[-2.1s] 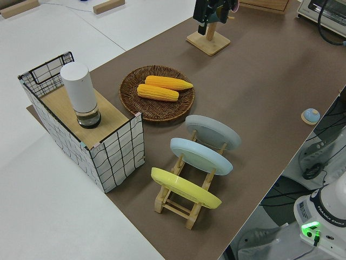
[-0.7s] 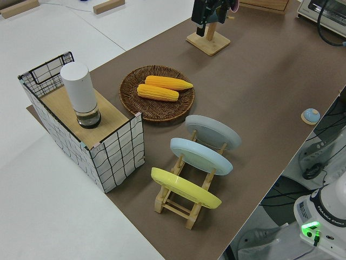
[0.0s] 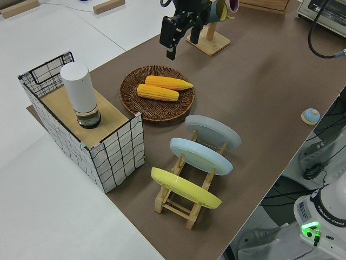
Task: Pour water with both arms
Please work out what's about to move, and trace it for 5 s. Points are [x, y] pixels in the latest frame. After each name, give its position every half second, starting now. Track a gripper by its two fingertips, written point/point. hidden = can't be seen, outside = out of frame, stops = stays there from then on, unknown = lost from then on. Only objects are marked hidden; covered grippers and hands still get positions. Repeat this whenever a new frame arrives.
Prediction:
clear bottle with white sleeve: [82, 95] [82, 95] [82, 95] [82, 95] [82, 95] [82, 95] [81, 95] [80, 95] [77, 91] [73, 86] [71, 78]
robot's left gripper: [192, 44]/[171, 58] [155, 66]/[128, 82] [126, 78]/[95, 97] [112, 87]/[83, 106] [100, 90]/[71, 110] [97, 89]/[70, 108] [94, 91]/[68, 110] [88, 94]/[70, 107] [87, 92]/[69, 105] [82, 88]/[63, 101] [79, 73]/[60, 87]
robot's right gripper: outside [277, 3]/[271, 10] [262, 6]/[257, 16] [254, 4]/[249, 15] outside/[242, 6] outside/[235, 4] outside outside outside outside outside

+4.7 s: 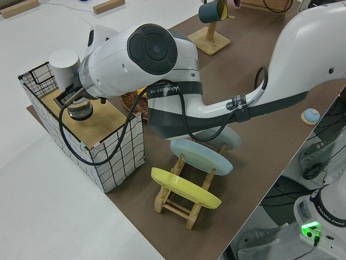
clear bottle with white sleeve: [72, 85] [71, 74] [71, 63] [73, 53] [84, 45] [111, 42] [142, 42] [175, 41] [196, 48] [212, 57] [223, 60]
pink mug: [231, 2] hidden hidden hidden hidden [276, 3] hidden hidden hidden [250, 60] [247, 66]
robot's left gripper: [80, 85]/[61, 98] [79, 68]/[60, 82] [79, 62]/[60, 77] [79, 58]/[60, 73] [92, 44]/[74, 58] [118, 44]/[102, 57] [146, 46]/[132, 59] [183, 45]/[171, 55] [202, 53]/[191, 63] [217, 61]/[207, 70] [225, 63]/[215, 71]
robot's right gripper: outside outside outside outside outside outside [294, 0]/[294, 1] [293, 25]/[292, 26] [276, 50]/[276, 50] [262, 54]/[261, 54] [256, 65]/[255, 65]

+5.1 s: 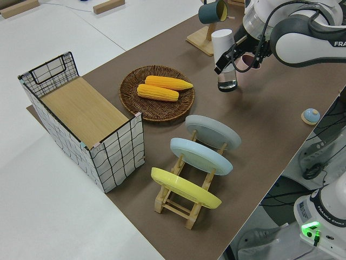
clear bottle with white sleeve: [225, 61] [236, 64] [244, 68] [246, 71] [249, 73] [256, 77] [263, 80] [263, 81] [262, 82] stops
pink mug: [246, 68] [242, 76] [239, 81] stops
robot's left gripper: [229, 64]/[218, 72] [245, 67]/[234, 74] [246, 71]/[235, 78] [248, 74]/[237, 80] [253, 77]/[242, 83] [265, 78]/[254, 84] [268, 84]/[256, 89] [267, 90]/[255, 95] [267, 88]/[255, 94] stops
robot's right gripper: [255, 67]/[254, 67] [252, 76]/[251, 76] [254, 71]/[244, 71] [257, 57]/[240, 53] [280, 19]/[263, 15] outside outside outside outside outside outside

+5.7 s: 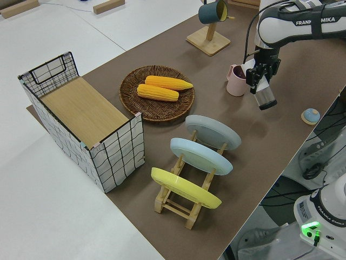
clear bottle with white sleeve: [259, 84] [260, 83] [260, 82] [260, 80] [259, 78] [255, 76] [254, 75] [233, 71] [205, 66] [183, 56] [174, 39]
robot's left gripper: [264, 88]/[253, 93] [265, 86]/[254, 92] [265, 86]/[255, 92] [264, 84]/[254, 90] [264, 81]/[254, 87] [259, 79]/[249, 85] [258, 79]/[248, 86] [239, 78]/[230, 85] [207, 72]/[199, 81] [184, 59]/[175, 69] [173, 45]/[164, 55]

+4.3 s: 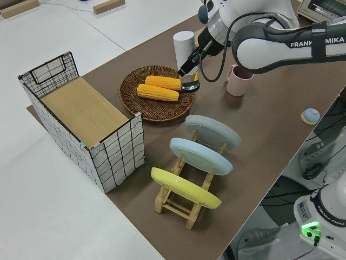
clear bottle with white sleeve: [187, 62] [177, 44] [167, 28] [151, 21] [129, 37] [108, 56] [97, 66] [87, 77] [80, 84] [81, 89] [81, 92]
robot's left gripper: [190, 65]/[182, 75] [175, 49]/[166, 60] [170, 28]/[161, 38] [155, 21]/[143, 31] [138, 36]/[122, 49] [112, 59]/[93, 73] [97, 68]/[79, 82] [90, 79]/[71, 92] [88, 84]/[70, 98] [88, 89]/[71, 103] [89, 92]/[72, 106]

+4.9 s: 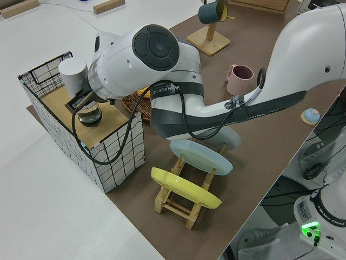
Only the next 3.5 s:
robot's left gripper: [89, 91]/[72, 105] [88, 94]/[71, 108] [90, 89]/[64, 110] [89, 89]/[63, 111] [102, 96]/[80, 119] [128, 82]/[105, 105] [181, 51]/[161, 68] [221, 33]/[205, 46]

